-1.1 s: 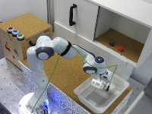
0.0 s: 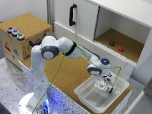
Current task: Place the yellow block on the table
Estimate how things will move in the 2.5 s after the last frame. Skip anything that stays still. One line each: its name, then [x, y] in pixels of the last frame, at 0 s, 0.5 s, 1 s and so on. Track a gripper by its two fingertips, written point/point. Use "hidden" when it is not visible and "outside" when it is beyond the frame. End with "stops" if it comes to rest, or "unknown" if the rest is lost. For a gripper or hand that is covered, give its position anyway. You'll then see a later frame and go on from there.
yellow block: hidden [105, 76] [101, 71] [96, 65] hidden hidden
gripper: [107, 85]/[102, 83] [107, 79]/[104, 77] [104, 68]/[101, 67] [97, 64]/[94, 63] [90, 66]/[87, 65] [88, 69]/[85, 67]

